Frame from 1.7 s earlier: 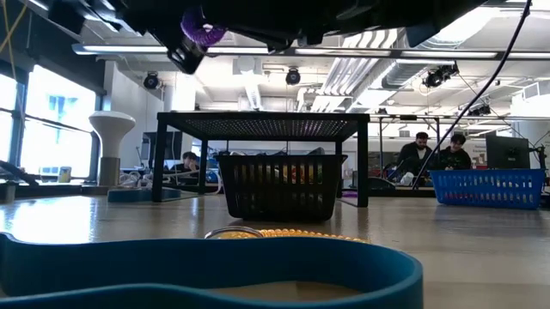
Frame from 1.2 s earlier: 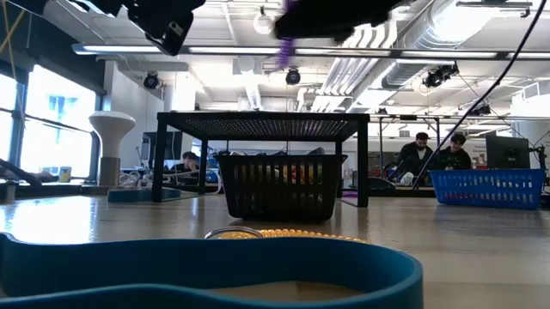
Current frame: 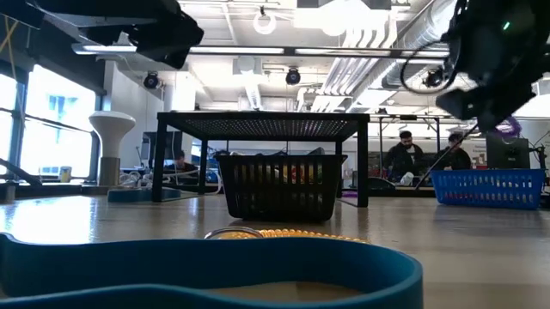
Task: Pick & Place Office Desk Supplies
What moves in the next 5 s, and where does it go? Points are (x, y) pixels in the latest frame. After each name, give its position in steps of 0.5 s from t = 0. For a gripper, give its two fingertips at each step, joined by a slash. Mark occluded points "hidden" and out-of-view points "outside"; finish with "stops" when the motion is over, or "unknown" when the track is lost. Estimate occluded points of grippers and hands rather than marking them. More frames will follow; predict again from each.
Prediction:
purple spiral wrist coil: (503, 128) (487, 156) (471, 184) (464, 196) stops
robot's left gripper: (205, 25)/(172, 0) outside outside outside outside outside (135, 130)/(69, 124) outside outside outside outside
robot's right gripper: (484, 126)/(485, 126) (477, 155)/(487, 148) (456, 116)/(463, 111) (422, 84)/(426, 85) (413, 20)/(408, 25) outside outside outside/(400, 0) outside outside outside

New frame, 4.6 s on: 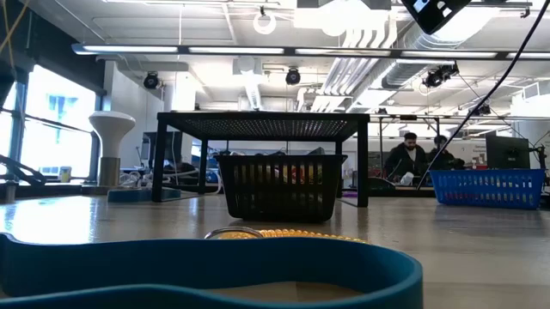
teal rubber band: hidden hidden hidden (131, 78) (244, 36) (241, 42) (230, 49) (219, 57) (212, 66) (210, 75) (208, 85)
robot's right gripper: outside outside outside outside outside outside outside/(257, 40) outside outside outside outside

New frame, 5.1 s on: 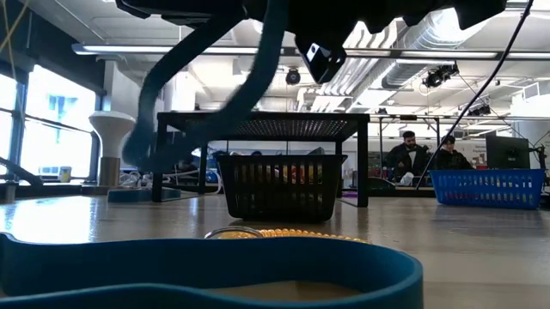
teal rubber band: (208, 88) (252, 102) (392, 107) (511, 112) hidden hidden hidden hidden hidden hidden hidden
robot's left gripper: outside outside outside outside outside outside outside outside outside (275, 33)/(270, 15) (269, 71)/(262, 58)
robot's right gripper: outside outside outside outside outside outside outside outside outside outside (419, 73)/(422, 68)

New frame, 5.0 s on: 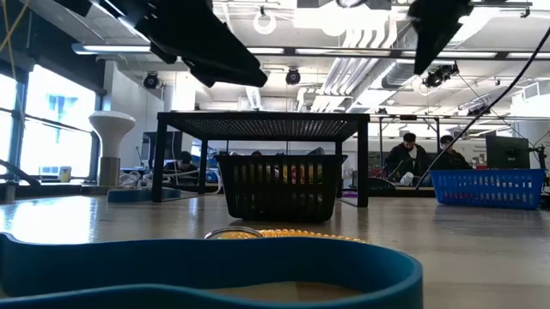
purple spiral wrist coil: (351, 194) (351, 194) (351, 194) (351, 194) (351, 194) (351, 194) (351, 194) (351, 194) (352, 180) (389, 119) (456, 103)
robot's left gripper: (270, 72)/(264, 59) (226, 65)/(211, 45) (220, 89)/(207, 72) (222, 95)/(208, 77) (215, 101)/(201, 85) (208, 102)/(191, 83) (205, 102)/(187, 84) (207, 103)/(190, 86) (207, 103)/(189, 86) (203, 102)/(186, 84) (195, 101)/(176, 81)
robot's right gripper: (421, 71)/(425, 67) (390, 100)/(394, 100) (382, 153)/(391, 153) (354, 170)/(363, 172) (369, 173)/(379, 173) (362, 189)/(371, 190) (360, 197)/(370, 198) (363, 199)/(369, 199) (362, 183)/(362, 183) (394, 117)/(394, 117) (465, 82)/(465, 82)

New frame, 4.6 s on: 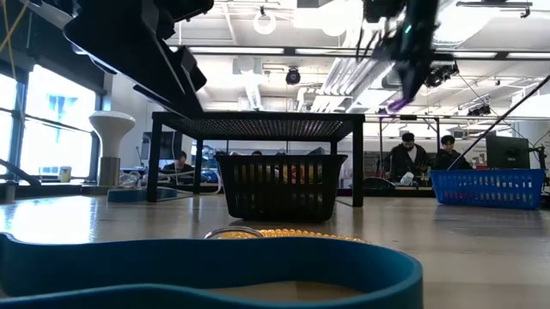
purple spiral wrist coil: (399, 105) (470, 102) (496, 141) (490, 194) stops
teal rubber band: (206, 276) (206, 276) (206, 276) (206, 276) (206, 276) (206, 276) (206, 276) (206, 276) (203, 273) (179, 247) (157, 195)
robot's left gripper: (204, 102)/(186, 84) (184, 104)/(163, 83) (194, 86)/(174, 63) (200, 84)/(178, 61) (198, 84)/(179, 60) (152, 45)/(109, 9) (39, 53)/outside (73, 115)/outside (103, 228)/(16, 240) (87, 259)/(85, 259) (143, 59)/(142, 59)
robot's right gripper: (406, 104)/(406, 104) (482, 94)/(482, 94) (508, 132)/(508, 132) (494, 142)/(501, 138) (441, 114)/(452, 112) outside outside outside outside outside outside

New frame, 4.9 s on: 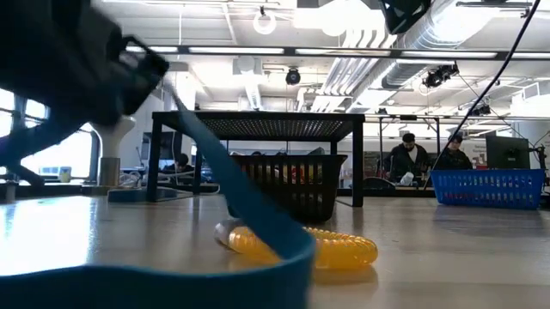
teal rubber band: (150, 213) (183, 123) (273, 74) (325, 58) (262, 72) (348, 39) (345, 33) (267, 86) hidden hidden hidden
robot's left gripper: (120, 110)/(119, 110) outside outside outside outside outside outside outside outside outside outside

